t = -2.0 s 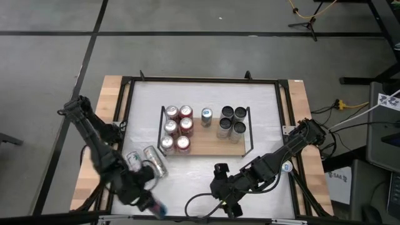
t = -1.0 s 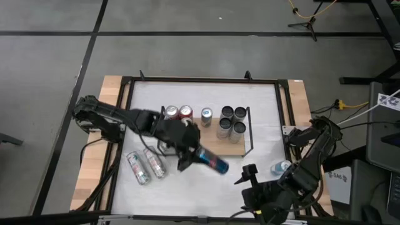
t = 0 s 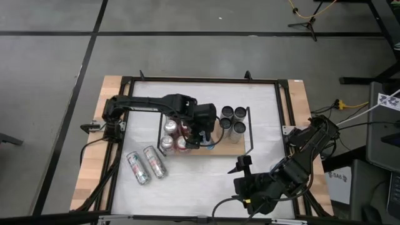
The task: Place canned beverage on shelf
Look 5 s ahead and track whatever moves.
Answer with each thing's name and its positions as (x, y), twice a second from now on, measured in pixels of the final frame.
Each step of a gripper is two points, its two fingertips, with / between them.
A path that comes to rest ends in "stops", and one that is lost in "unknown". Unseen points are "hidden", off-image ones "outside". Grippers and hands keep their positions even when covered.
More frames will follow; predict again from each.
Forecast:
robot's left gripper: (204, 131)/(202, 140) (204, 129)/(202, 138) (204, 127)/(202, 136) (203, 128)/(202, 137) (205, 127)/(203, 137) (206, 127)/(205, 138) (206, 126)/(205, 138) (205, 126)/(204, 139) (206, 122)/(204, 136) (186, 113)/(186, 129) (152, 117)/(153, 134)
robot's right gripper: (232, 195)/(228, 173) (232, 195)/(228, 173) (231, 196)/(228, 174) (231, 196)/(228, 174) (231, 196)/(228, 174) (231, 196)/(228, 174) (231, 196)/(228, 174) (231, 196)/(228, 174) (231, 196)/(228, 174) (230, 194)/(227, 172) (225, 186)/(223, 164)

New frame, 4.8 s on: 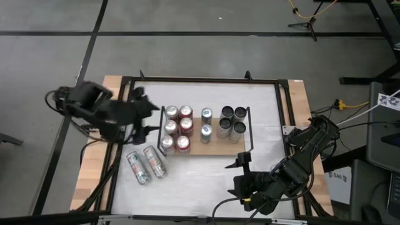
robot's left gripper: (161, 110)/(162, 127) (149, 127)/(151, 143) (157, 138)/(158, 153) stops
robot's right gripper: (228, 189)/(226, 167) (217, 180)/(216, 160) (205, 167)/(207, 150) (202, 157)/(205, 141) (201, 154)/(205, 138) (200, 151)/(205, 135) (204, 162)/(206, 143) (240, 168)/(243, 149) (255, 184)/(260, 164) (273, 168)/(280, 153) (282, 175)/(286, 159)

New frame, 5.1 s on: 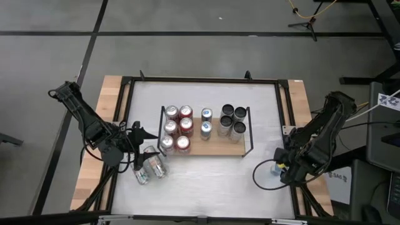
robot's right gripper: (282, 174)/(287, 158) (280, 172)/(288, 158) (278, 171)/(289, 159) (273, 172)/(282, 159) (253, 174)/(252, 151) (217, 162)/(212, 141) (201, 143)/(197, 125) (204, 136)/(202, 120) (206, 136)/(204, 120) (206, 140)/(204, 124) (205, 138)/(205, 126)

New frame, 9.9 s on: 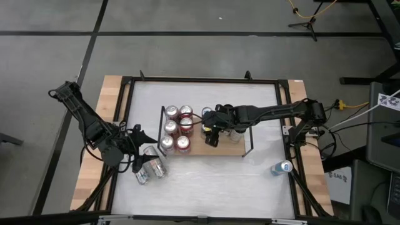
robot's right gripper: (204, 132)/(208, 122) (204, 133)/(208, 121) (204, 134)/(208, 120) (206, 132)/(211, 116) (217, 145)/(221, 129) (246, 176)/(244, 157) (258, 186)/(254, 166) (279, 165)/(286, 151) (283, 168)/(293, 156) (280, 172)/(290, 160) (277, 172)/(287, 161)

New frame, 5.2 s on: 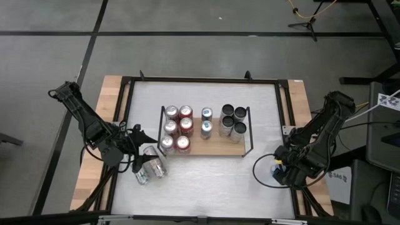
blue slim beverage can: (281, 167) (281, 169) (280, 170) (279, 170) (278, 172) (267, 178) (244, 188) (214, 181) (209, 162) (208, 146) (206, 144)
robot's right gripper: (276, 173)/(286, 161) (276, 174)/(285, 163) (275, 176)/(284, 164) (276, 176)/(286, 165) (276, 176)/(285, 167) (273, 183)/(280, 176) (248, 189)/(251, 183) (223, 183)/(223, 175) (215, 167)/(214, 156) (213, 150)/(213, 139) (212, 148)/(211, 137)

